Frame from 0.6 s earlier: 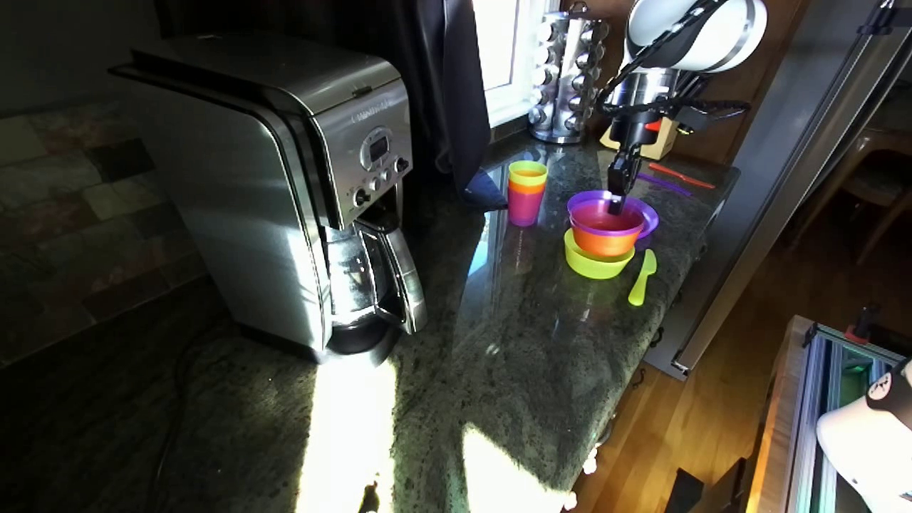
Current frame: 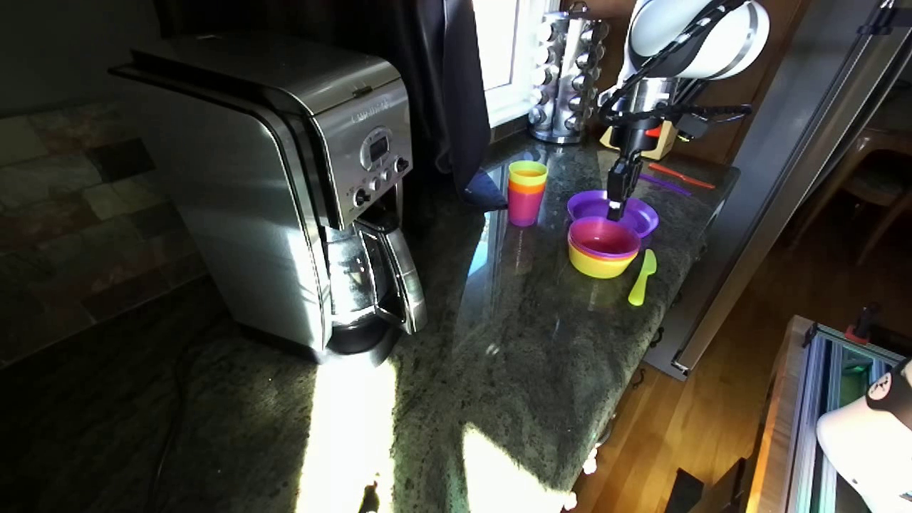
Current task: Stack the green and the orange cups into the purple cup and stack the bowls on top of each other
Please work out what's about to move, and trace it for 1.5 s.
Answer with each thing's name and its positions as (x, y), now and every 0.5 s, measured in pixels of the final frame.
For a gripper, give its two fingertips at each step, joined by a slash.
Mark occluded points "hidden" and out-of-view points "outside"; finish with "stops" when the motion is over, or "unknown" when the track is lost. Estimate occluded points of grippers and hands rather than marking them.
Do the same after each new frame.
gripper: (617, 217)/(614, 220) (620, 200)/(609, 209) (622, 160)/(607, 168) (623, 110)/(606, 117)

